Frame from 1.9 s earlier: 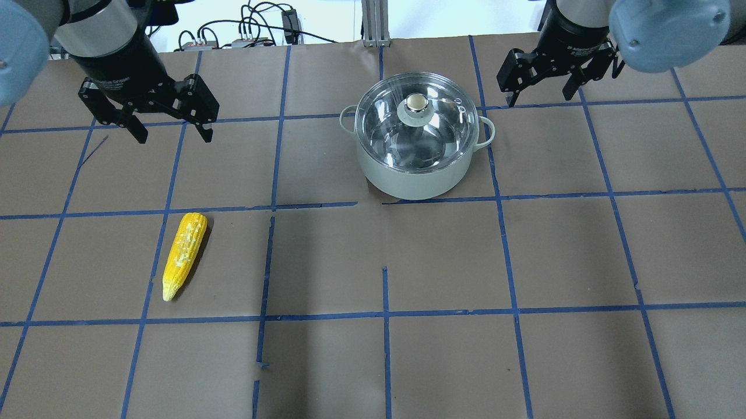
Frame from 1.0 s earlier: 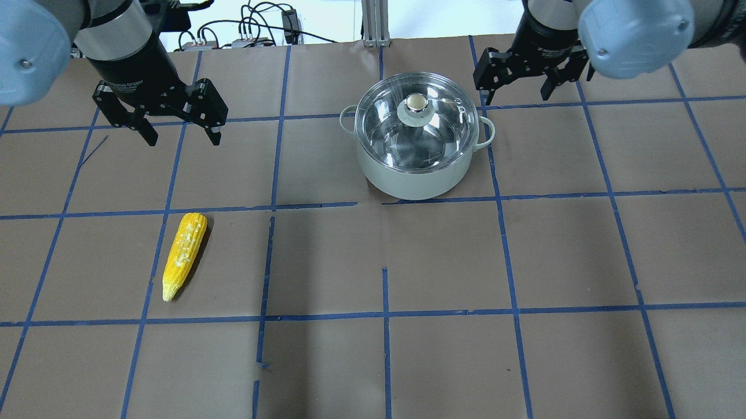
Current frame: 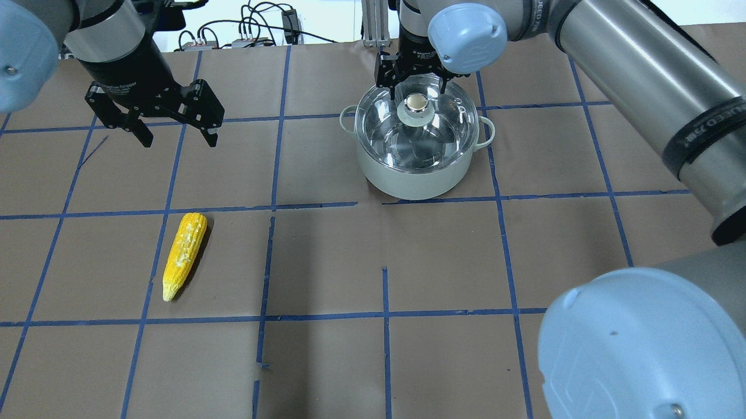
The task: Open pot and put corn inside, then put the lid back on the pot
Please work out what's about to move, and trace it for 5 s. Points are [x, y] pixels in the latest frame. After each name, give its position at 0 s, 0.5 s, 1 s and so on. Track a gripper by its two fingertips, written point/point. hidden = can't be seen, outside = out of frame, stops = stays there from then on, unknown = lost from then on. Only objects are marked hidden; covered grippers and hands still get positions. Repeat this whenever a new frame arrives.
glass pot lid: [417, 121] [418, 122] [419, 122] [427, 116] [453, 114] [480, 118] [499, 129] [525, 143] [550, 154] [557, 148] [559, 143]
yellow corn cob: [184, 255] [184, 255] [184, 255] [184, 255] [184, 255] [184, 255] [184, 255] [184, 255] [183, 255] [186, 237] [195, 213]
robot's left gripper: [152, 142]/[212, 141] [152, 141]/[211, 142] [152, 142]/[211, 143] [148, 137]/[208, 137] [135, 136]/[194, 136] [117, 177]/[166, 177] [155, 210]/[195, 215] [171, 228]/[208, 235] [176, 231]/[206, 236] [184, 219]/[197, 220] [210, 166]/[222, 168]
robot's right gripper: [393, 97]/[438, 93] [394, 104]/[433, 99] [405, 107]/[427, 104] [412, 98]/[435, 96] [425, 99]/[449, 96] [476, 95]/[501, 92] [492, 118]/[516, 114] [517, 130]/[541, 125] [536, 139]/[560, 134] [542, 133]/[566, 128] [541, 125]/[566, 120]

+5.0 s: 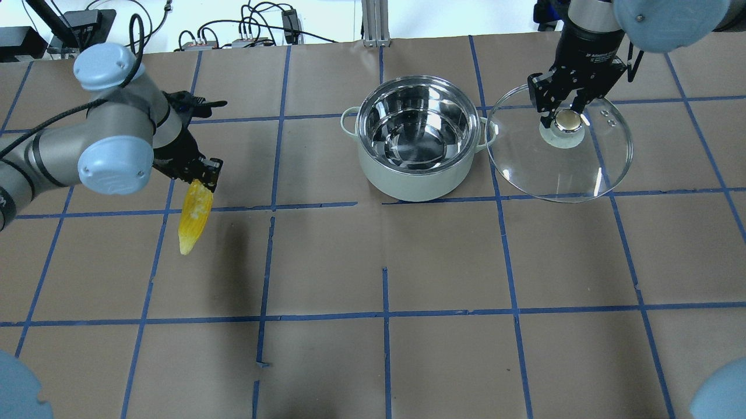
glass pot lid: [559, 143] [560, 140] [581, 139] [600, 139] [587, 136] [536, 130] [485, 124] [432, 118] [421, 122] stops
yellow corn cob: [196, 212] [297, 123] [373, 110] [391, 118] [407, 125] [421, 130] [431, 134] stops
robot's left gripper: [214, 159]/[227, 161] [299, 91]/[313, 91] [372, 88]/[386, 87] [381, 91]/[401, 89] [360, 82]/[403, 79] [293, 80]/[338, 78] [188, 116]/[241, 118] [151, 115]/[211, 119] [143, 102]/[204, 105] [125, 116]/[186, 116] [130, 121]/[191, 121]
robot's right gripper: [540, 125]/[565, 119] [543, 125]/[567, 120] [572, 123]/[597, 118] [596, 124]/[621, 120] [598, 123]/[622, 119] [569, 116]/[594, 113] [460, 107]/[486, 103] [415, 100]/[439, 96] [407, 102]/[429, 98] [405, 101]/[427, 98] [399, 106]/[421, 103]

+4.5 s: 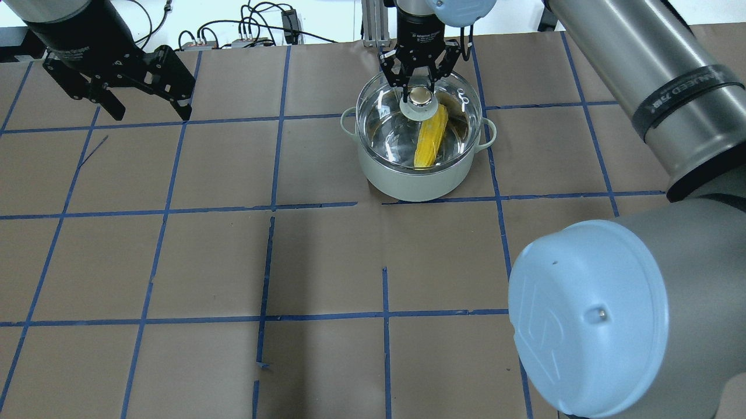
robot's right gripper: [405, 101]/[427, 98] [399, 106]/[421, 103] [395, 110]/[417, 106] [399, 109]/[420, 105] [404, 107]/[426, 104] [405, 106]/[426, 103] [399, 104]/[427, 100] [390, 104]/[433, 98] [404, 102]/[447, 93] [412, 103]/[455, 91] [394, 102]/[438, 93]

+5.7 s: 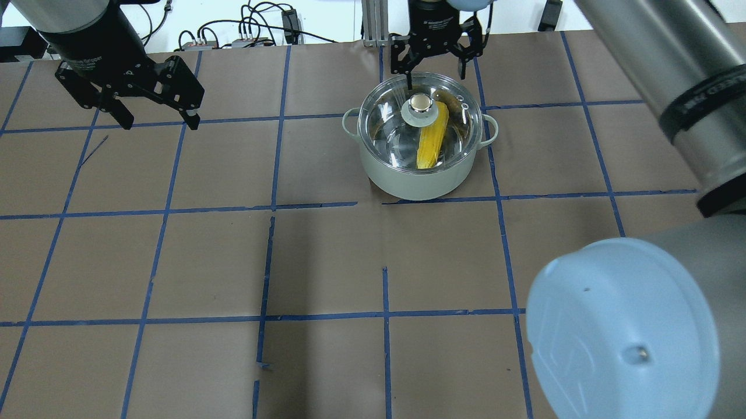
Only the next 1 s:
robot's right gripper: [445, 84]/[495, 74] [504, 101]/[558, 93] [509, 117]/[564, 110]

